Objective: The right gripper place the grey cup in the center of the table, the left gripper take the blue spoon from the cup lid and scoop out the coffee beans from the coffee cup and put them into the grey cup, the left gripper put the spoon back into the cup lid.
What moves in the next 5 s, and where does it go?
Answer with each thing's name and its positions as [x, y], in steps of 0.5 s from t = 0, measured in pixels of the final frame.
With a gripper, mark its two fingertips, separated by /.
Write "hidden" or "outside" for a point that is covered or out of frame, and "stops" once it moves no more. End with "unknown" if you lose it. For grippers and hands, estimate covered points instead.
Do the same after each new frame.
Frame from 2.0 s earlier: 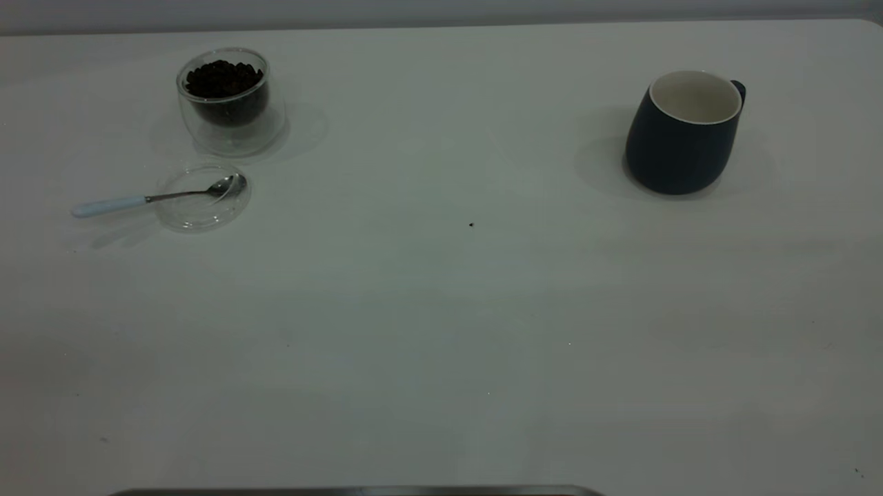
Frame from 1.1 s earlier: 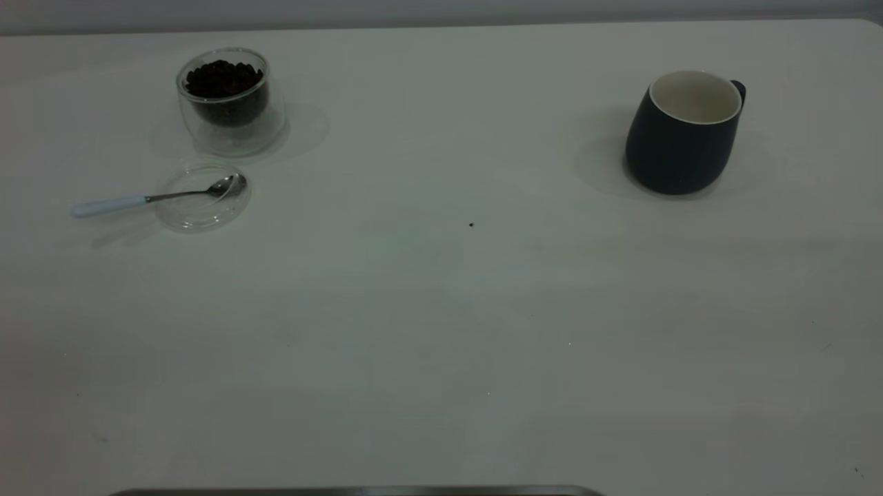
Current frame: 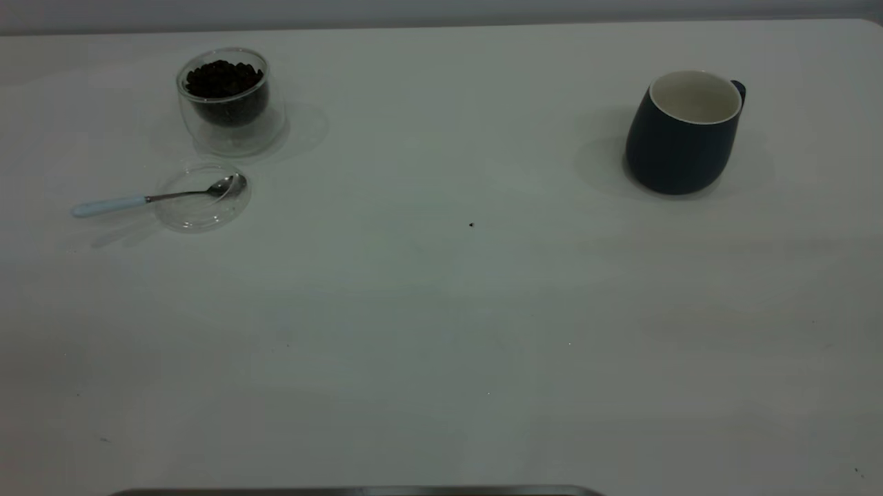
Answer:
dark grey mug: [684, 132] [684, 132] [684, 132] [684, 132] [684, 131] [678, 132] [588, 135] [492, 138] [459, 139] stops
robot's right gripper: outside outside outside outside [817, 153]/[817, 124] [765, 151]/[758, 122] [650, 151]/[648, 121] [537, 146]/[546, 117] [488, 30]/[508, 6] outside outside

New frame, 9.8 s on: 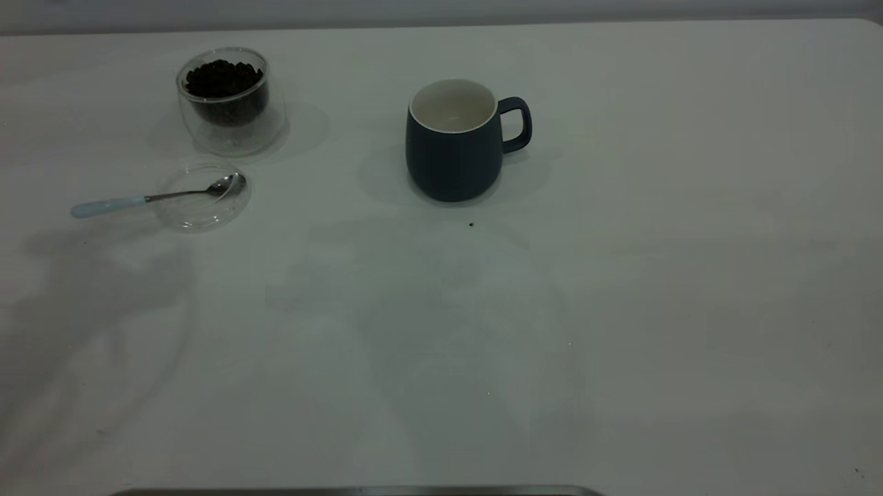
blue-handled spoon: [160, 197] [160, 197] [160, 197] [160, 197] [160, 197] [160, 197] [160, 197] [160, 197] [158, 195] [146, 183] [135, 171]
robot's left gripper: outside outside/[15, 12] outside outside [31, 240]/[32, 183] [80, 239]/[82, 184] [94, 231]/[98, 179] [116, 238]/[120, 189] [127, 220]/[130, 188] [128, 207]/[129, 197] [111, 207]/[111, 198]

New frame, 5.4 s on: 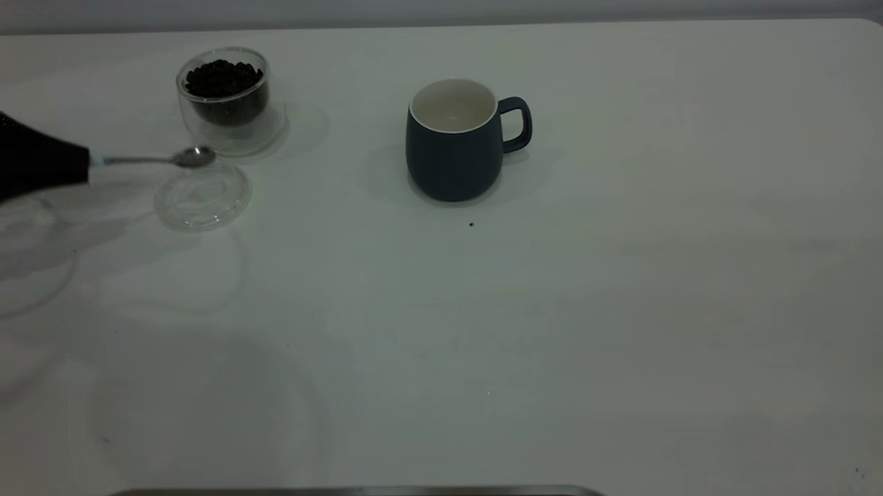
blue-handled spoon: [124, 160] [136, 124] [148, 87] [160, 51] [165, 67] [171, 85] [174, 91] [156, 83] [137, 73] [146, 76] [161, 87]
robot's left gripper: [80, 166]/[81, 157] [38, 50]/[39, 44] [129, 55]/[135, 55] [133, 46]/[140, 47] [140, 67]/[146, 68] [144, 87]/[151, 85] [148, 89]/[154, 83] [133, 88]/[139, 81] [109, 69]/[113, 60] [111, 75]/[115, 66] [135, 86]/[137, 76]

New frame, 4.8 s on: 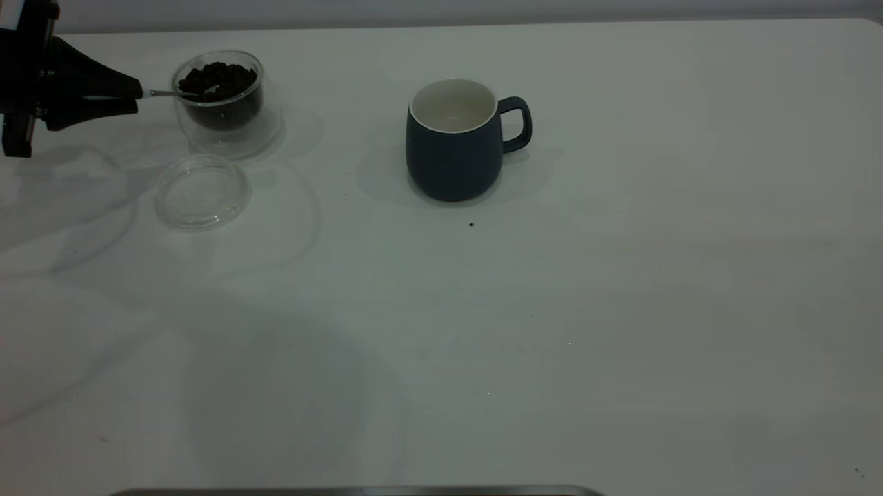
blue-handled spoon: [163, 94] [156, 71] [149, 49] [176, 45] [226, 54] [293, 64] [352, 69] [370, 72] [309, 43] [248, 15] [152, 48]
robot's left gripper: [133, 97]/[136, 87] [132, 77]/[134, 66] [110, 60]/[109, 48] [111, 48]/[110, 36] [183, 63]/[182, 51] [257, 73]/[258, 61] [316, 79]/[318, 68] [344, 79]/[348, 72] [344, 86]/[348, 85] [267, 9]/[270, 3] [63, 35]/[64, 25]

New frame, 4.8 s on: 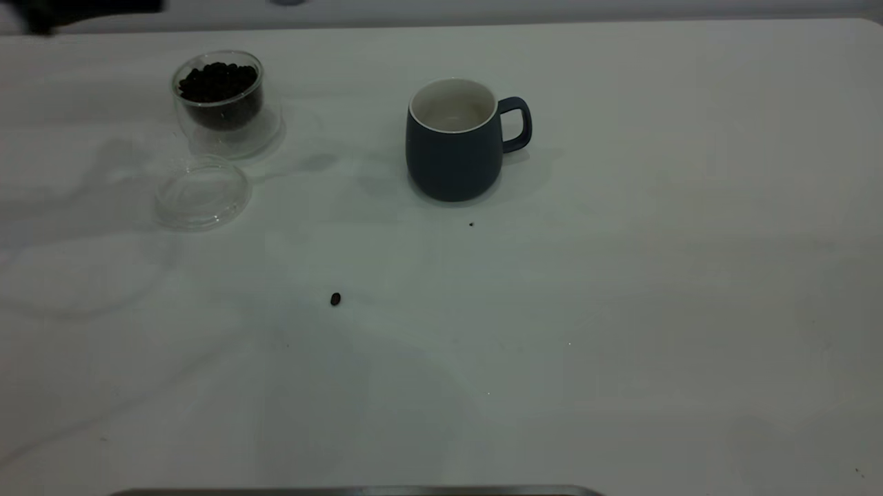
blue-handled spoon: [217, 0] [81, 101] [110, 156] [128, 165] [145, 174] [162, 183] stops
robot's left gripper: outside [14, 101]/[15, 91] [61, 160]/[62, 150] [81, 177]/[84, 168] [105, 187]/[108, 178] [127, 188]/[134, 172] [112, 200]/[132, 176] outside/[19, 95] outside outside outside

